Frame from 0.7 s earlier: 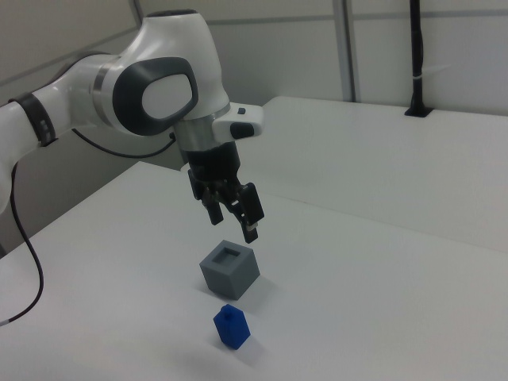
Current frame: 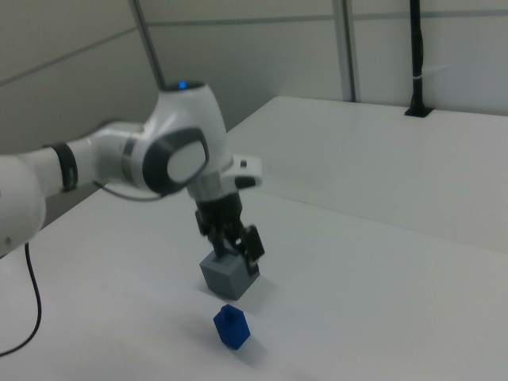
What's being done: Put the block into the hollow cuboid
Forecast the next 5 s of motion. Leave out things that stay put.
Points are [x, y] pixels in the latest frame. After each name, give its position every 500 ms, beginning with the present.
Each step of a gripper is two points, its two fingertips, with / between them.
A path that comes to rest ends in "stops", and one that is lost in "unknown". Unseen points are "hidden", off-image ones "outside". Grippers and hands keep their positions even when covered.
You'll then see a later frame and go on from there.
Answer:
blue block: [232, 326] [232, 326] [232, 326] [233, 307] [235, 272] [234, 249] [229, 248] [224, 246] stops
gripper: [253, 273]/[224, 257] [248, 318]/[219, 303] [245, 328]/[218, 314] [236, 332]/[218, 322] [233, 310]/[217, 303] [237, 238]/[221, 234] [229, 244]/[213, 240] [229, 246]/[214, 241] [223, 250]/[209, 245] [227, 250]/[204, 241] [229, 251]/[205, 241]

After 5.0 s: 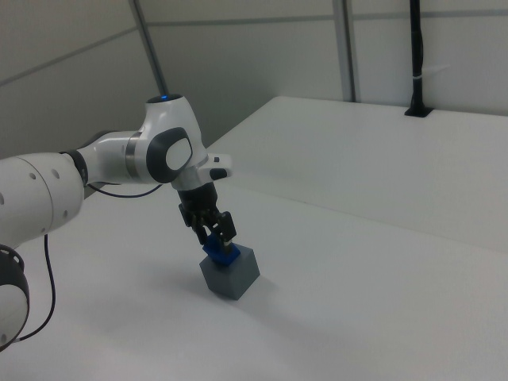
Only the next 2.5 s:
gripper: [229, 251]/[206, 242] [225, 254]/[211, 248] [221, 255]/[206, 248] [224, 251]/[199, 239] [219, 229]/[193, 218] [225, 229]/[193, 217]

